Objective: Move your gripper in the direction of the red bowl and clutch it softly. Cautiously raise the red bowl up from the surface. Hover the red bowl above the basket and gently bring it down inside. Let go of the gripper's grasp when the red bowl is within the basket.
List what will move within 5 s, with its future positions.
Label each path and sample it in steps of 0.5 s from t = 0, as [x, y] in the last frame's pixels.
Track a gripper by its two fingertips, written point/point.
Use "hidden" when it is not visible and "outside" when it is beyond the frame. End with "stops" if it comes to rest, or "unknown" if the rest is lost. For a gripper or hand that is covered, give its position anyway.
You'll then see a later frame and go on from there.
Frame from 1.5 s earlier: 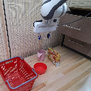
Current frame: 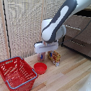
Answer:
red bowl: [40, 68] [40, 68] [40, 68] [40, 68] [40, 68] [39, 64] [38, 58] [37, 51] [29, 49] [17, 56] [15, 67]
yellow and brown snack box: [54, 57] [56, 57] [59, 58] [60, 58] stops
gripper: [51, 55]/[43, 57] [51, 63]/[43, 65] [52, 67]/[44, 69] [51, 68]/[44, 70] [47, 68]/[46, 68] [45, 65]/[45, 65] [44, 58]/[44, 58] [43, 50]/[43, 50] [36, 48]/[36, 48] [25, 55]/[24, 55] [23, 64]/[22, 64]

